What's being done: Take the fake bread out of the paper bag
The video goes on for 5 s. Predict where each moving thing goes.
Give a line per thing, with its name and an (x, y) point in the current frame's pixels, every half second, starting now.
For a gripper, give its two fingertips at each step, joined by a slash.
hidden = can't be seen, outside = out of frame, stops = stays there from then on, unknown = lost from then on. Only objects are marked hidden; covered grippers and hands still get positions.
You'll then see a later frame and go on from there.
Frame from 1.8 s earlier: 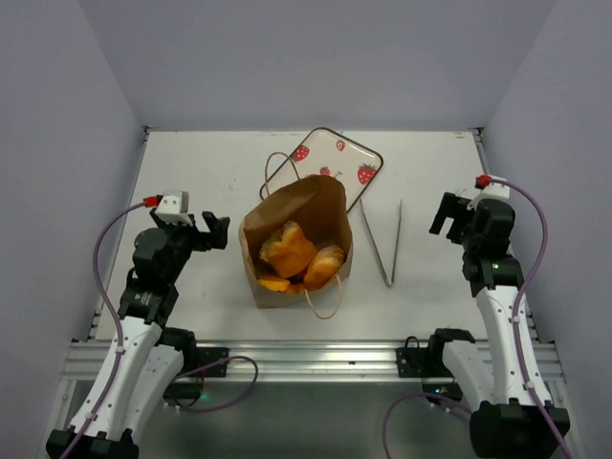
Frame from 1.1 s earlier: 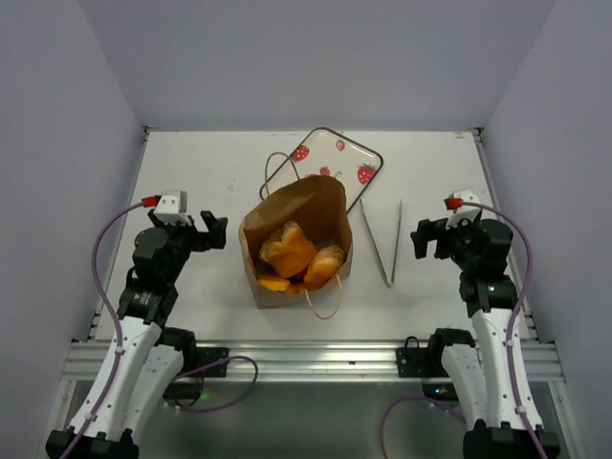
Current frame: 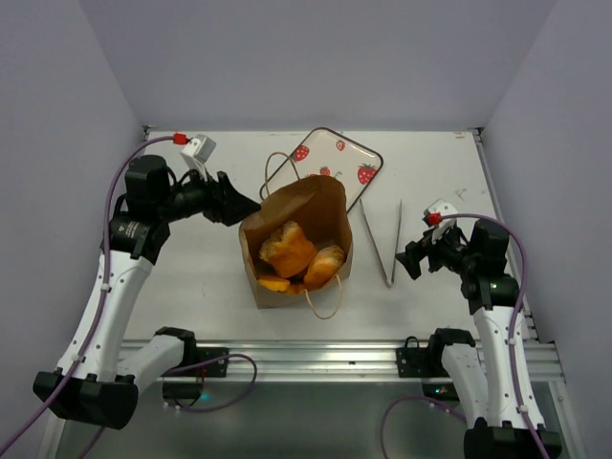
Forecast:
brown paper bag: (295, 241) (295, 241) (277, 232) (251, 202) (233, 209) (226, 211) (226, 211) (227, 214) stops
metal tongs: (384, 242) (384, 242) (384, 242) (384, 242) (384, 242) (384, 242) (384, 242) (385, 241) (388, 240) (393, 231) (378, 235)
round muffin-shaped bread: (288, 249) (288, 249) (274, 226) (246, 186) (228, 207) (228, 220) (230, 225) (231, 228) stops
long baguette: (322, 267) (322, 267) (304, 256) (276, 216) (259, 220) (255, 221) (257, 223) (258, 227) stops
orange oval bread roll: (295, 286) (295, 286) (281, 264) (257, 218) (242, 224) (237, 225) (237, 226) hidden hidden hidden hidden
flat bread slice: (274, 283) (274, 283) (258, 260) (240, 216) (224, 235) (222, 243) (223, 244) (223, 247) stops
robot's left gripper: (243, 196)/(260, 205) (275, 208)/(282, 213) (273, 201)/(273, 201) (242, 157)/(242, 157) (217, 184)/(217, 184) (222, 201)/(222, 201) (223, 207)/(223, 207) (223, 209)/(223, 209) stops
robot's right gripper: (397, 255)/(422, 233) (397, 255)/(422, 233) (397, 255)/(422, 233) (397, 255)/(422, 233) (397, 255)/(422, 234) (384, 254)/(407, 233) (376, 261)/(403, 247) (371, 264)/(399, 255) (384, 250)/(399, 247) (393, 246)/(396, 245) (384, 245)/(388, 239)

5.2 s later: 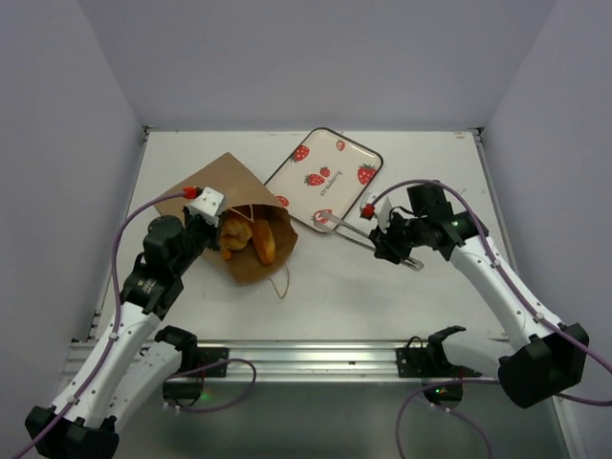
metal tongs: (369, 242) (353, 248) (312, 247) (276, 246) (266, 244) (258, 242) (265, 243) (302, 249) (339, 257) (387, 204) (371, 169)
round muffin-shaped bread: (233, 231) (233, 233) (236, 237) (238, 237) (237, 237) (237, 236) (237, 239) (249, 251) (284, 260) (331, 184) (328, 151)
robot's right gripper: (375, 254)/(380, 244) (360, 257)/(363, 245) (332, 258)/(332, 244) (305, 250)/(305, 236) (295, 251)/(296, 235) (286, 242)/(287, 226) (285, 238)/(286, 232) (317, 249)/(317, 243) (363, 262)/(363, 256) (404, 221)/(407, 216) (369, 179)/(373, 177)

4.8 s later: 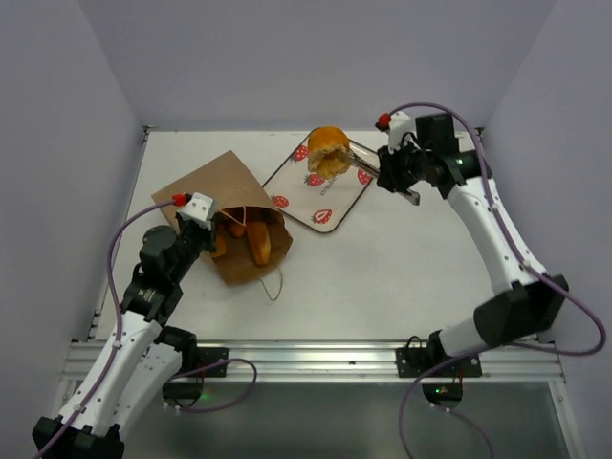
metal tongs: (377, 173) (357, 159) (351, 156) (355, 155) (355, 154) (355, 167) (360, 185) (360, 226) (340, 264) (315, 250) (302, 236)
round muffin-shaped bread: (329, 152) (324, 149) (311, 143) (317, 139) stops
orange oval bread roll: (235, 226) (235, 226) (235, 226) (235, 226) (235, 226) (235, 226) (235, 226) (236, 225) (240, 223) (245, 225) (248, 226)
flat bread slice: (219, 246) (219, 246) (219, 246) (219, 246) (219, 246) (219, 246) (219, 246) (220, 245) (228, 242) (235, 243) (239, 244)
robot's left gripper: (220, 213)/(220, 213) (220, 213)/(220, 213) (222, 213)/(222, 213) (222, 213)/(222, 213) (222, 213)/(222, 213) (222, 213)/(222, 213) (222, 213)/(222, 213) (222, 213)/(222, 213) (230, 210)/(230, 210) (234, 209)/(234, 209) (237, 210)/(237, 210)
robot's right gripper: (379, 182)/(383, 179) (361, 168)/(364, 169) (350, 163)/(353, 165) (353, 160)/(358, 167) (353, 159)/(359, 167) (356, 165)/(361, 173) (358, 193)/(363, 199) (376, 231)/(381, 225) (350, 280)/(351, 267) (316, 250)/(321, 237) (309, 248)/(318, 234)

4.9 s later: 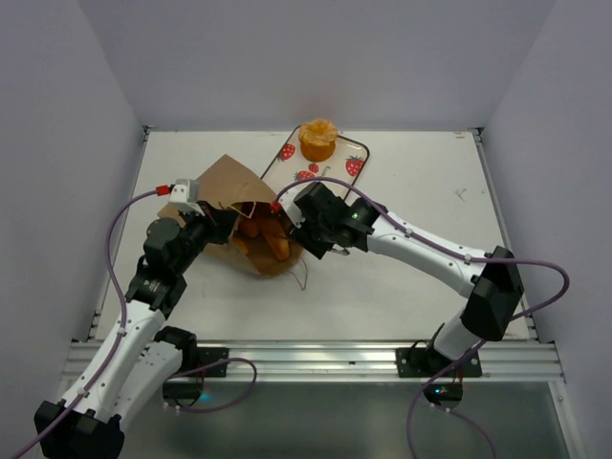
metal tongs: (302, 236) (297, 237) (297, 238) (298, 240) (300, 242) (304, 239) (310, 238) (309, 238) (305, 237) (302, 238) (314, 240)

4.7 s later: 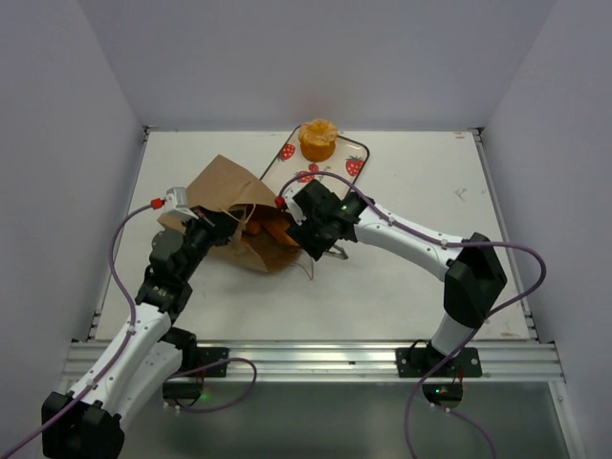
brown paper bag: (230, 215) (230, 213) (230, 211) (227, 206) (217, 194) (208, 189) (215, 205) (213, 216) stops
metal tongs: (301, 239) (322, 241) (342, 243) (374, 252) (389, 261) (396, 261) (388, 245) (355, 215) (351, 202) (358, 193) (354, 193)
long baguette: (272, 223) (273, 220) (274, 217) (298, 215) (304, 218) (312, 211) (320, 203) (304, 187) (307, 171) (313, 164) (312, 166)
orange oval bread roll: (251, 225) (248, 222) (245, 219) (239, 208) (228, 194) (217, 188) (222, 205) (229, 222) stops
flat bread slice: (241, 242) hidden hidden hidden hidden hidden (216, 227) (214, 241) stops
robot's left gripper: (240, 210)/(240, 210) (239, 209)/(239, 209) (233, 199)/(233, 199) (225, 187)/(225, 187) (211, 171)/(211, 171) (200, 166)/(200, 166) (204, 187)/(204, 187) (207, 205)/(207, 205) stops
robot's right gripper: (311, 253)/(323, 240) (318, 244)/(319, 242) (344, 243)/(347, 239) (379, 255)/(383, 249) (394, 269)/(398, 262) (401, 268)/(406, 261) (389, 254)/(394, 248) (358, 221)/(363, 217) (351, 208)/(356, 205) (360, 200)/(365, 196) (355, 204)/(366, 195)

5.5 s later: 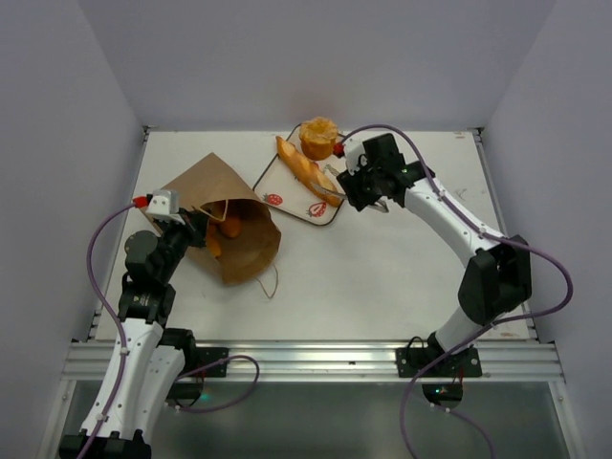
metal tongs: (349, 192) (342, 203) (309, 262) (261, 249) (257, 249) (254, 249) (252, 249) (249, 249) (247, 249) (270, 251) (295, 256)
orange oval bread roll: (229, 224) (229, 224) (232, 224) (234, 228) (235, 229) (235, 230) (235, 230) (236, 231) (233, 229) (237, 231) (236, 234)
robot's right gripper: (351, 202)/(363, 192) (347, 214)/(353, 203) (317, 271)/(316, 257) (286, 254)/(286, 240) (279, 249)/(279, 234) (279, 250)/(278, 235) (279, 254)/(279, 239) (277, 254)/(276, 239) (277, 245)/(277, 240) (287, 242)/(287, 241) (321, 257)/(321, 255)

